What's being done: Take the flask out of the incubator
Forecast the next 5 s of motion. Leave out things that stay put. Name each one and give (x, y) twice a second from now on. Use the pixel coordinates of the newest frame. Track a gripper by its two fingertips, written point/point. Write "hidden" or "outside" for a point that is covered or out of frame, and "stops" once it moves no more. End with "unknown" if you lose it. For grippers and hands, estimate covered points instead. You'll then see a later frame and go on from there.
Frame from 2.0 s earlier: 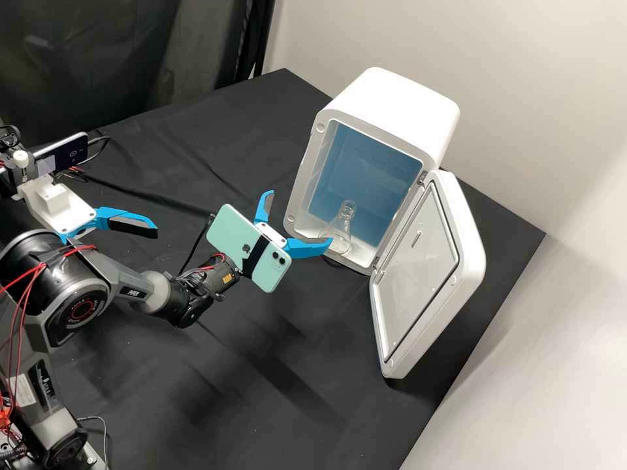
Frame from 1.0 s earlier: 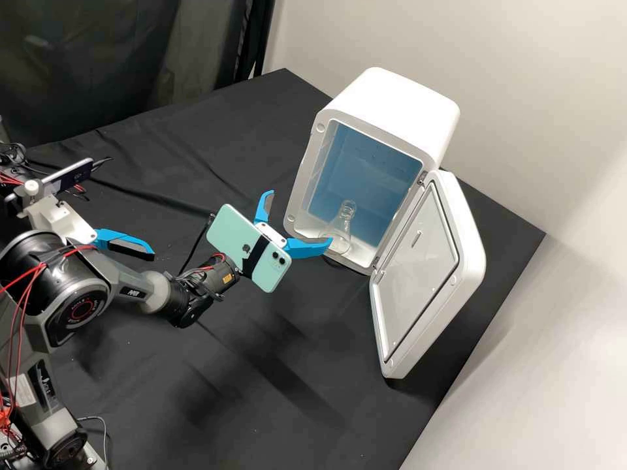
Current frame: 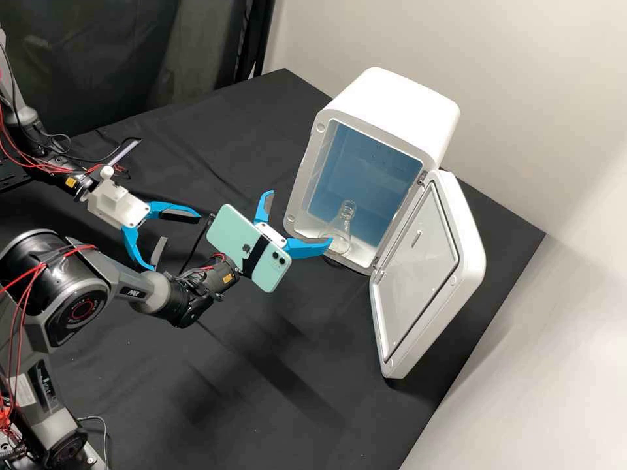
left gripper: (201, 217)/(155, 269) (209, 198)/(175, 250) (212, 195)/(180, 247) stops
right gripper: (272, 192)/(332, 239) (272, 192)/(332, 239) (272, 192)/(332, 239) (272, 192)/(332, 239) (272, 192)/(332, 239) (281, 199)/(339, 249) (287, 208)/(343, 259) (289, 216)/(344, 267) stops

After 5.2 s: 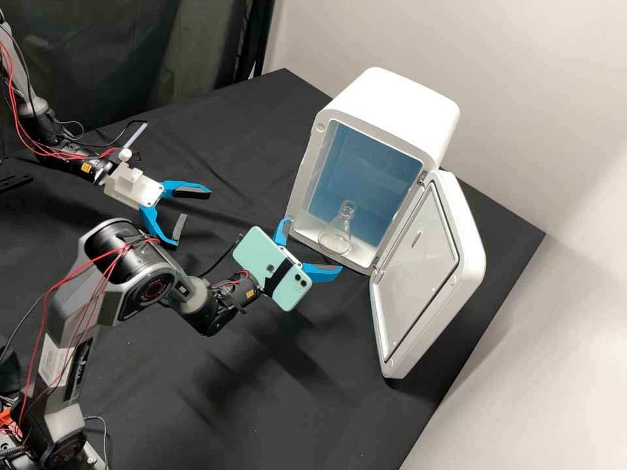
right gripper: (290, 218)/(342, 267) (297, 218)/(347, 266) (309, 222)/(358, 267) (309, 220)/(358, 263) (313, 220)/(362, 263) (322, 217)/(371, 261) (331, 212)/(379, 257) stops

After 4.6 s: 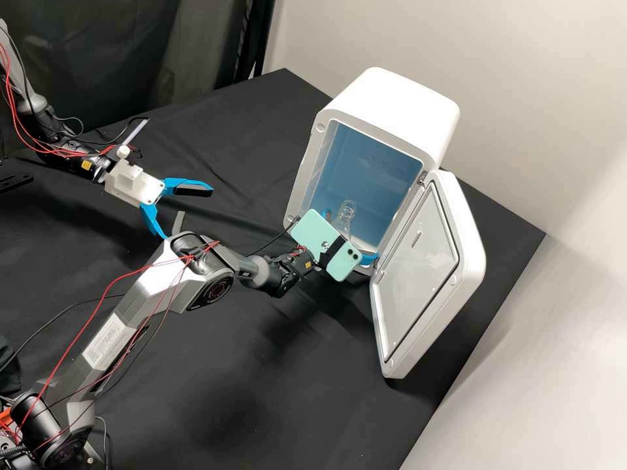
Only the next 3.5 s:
right gripper: (329, 211)/(377, 256) (329, 211)/(377, 255) (325, 205)/(374, 247) (321, 198)/(371, 239) (317, 192)/(368, 232) (317, 195)/(366, 235) (319, 199)/(365, 237) (321, 203)/(365, 238)

